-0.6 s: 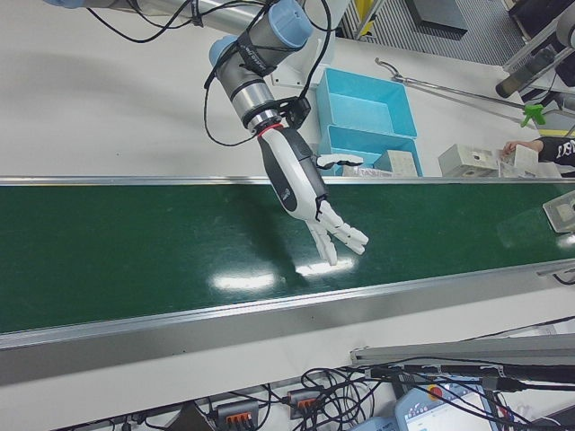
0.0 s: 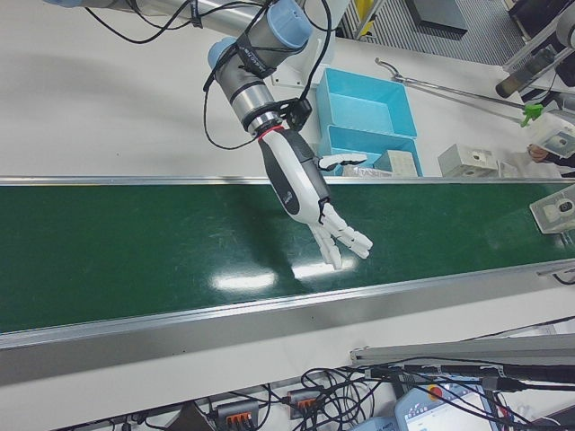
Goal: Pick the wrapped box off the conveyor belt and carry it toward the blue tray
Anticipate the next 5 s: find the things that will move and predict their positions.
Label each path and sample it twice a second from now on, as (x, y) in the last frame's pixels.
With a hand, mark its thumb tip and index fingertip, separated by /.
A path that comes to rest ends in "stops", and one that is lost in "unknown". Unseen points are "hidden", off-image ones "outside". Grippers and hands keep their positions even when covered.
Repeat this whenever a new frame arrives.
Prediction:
large plastic-wrapped box: (561, 208) (553, 208) (545, 208) (536, 208) (524, 208) (511, 208) (496, 209) (481, 209) (464, 210) (446, 211) (429, 211)
small white printed box: (554, 136) (535, 135) (515, 134) (507, 136) (542, 154) (571, 168) hidden hidden hidden hidden hidden
human hand: (530, 146)/(534, 149) (527, 134)/(526, 145) (523, 123)/(518, 140) (524, 118)/(516, 140) (541, 143)/(535, 159) (552, 163)/(547, 173) (538, 161)/(531, 167) (527, 160)/(518, 162) stops

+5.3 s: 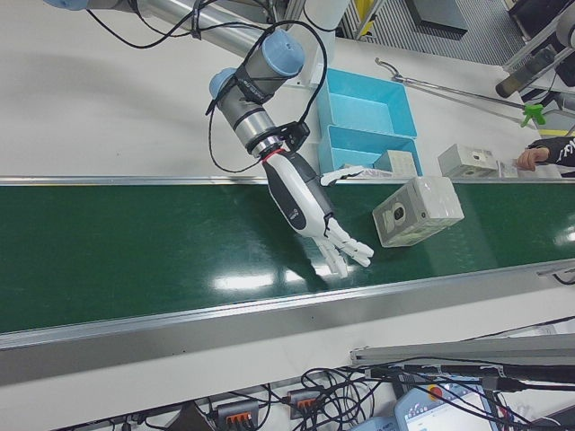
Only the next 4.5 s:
large plastic-wrapped box: (418, 212) (400, 211) (382, 209) (383, 200) (412, 180) (441, 153) (469, 126) (497, 100) (480, 122) (462, 144)
white five-fingered robot hand: (363, 169)/(373, 252) (360, 173)/(374, 250) (357, 178)/(374, 247) (365, 175)/(386, 234) (388, 163)/(416, 206) (416, 139)/(446, 179) (444, 115)/(476, 153) (472, 92)/(506, 127) (490, 81)/(528, 115) (508, 71)/(550, 103)

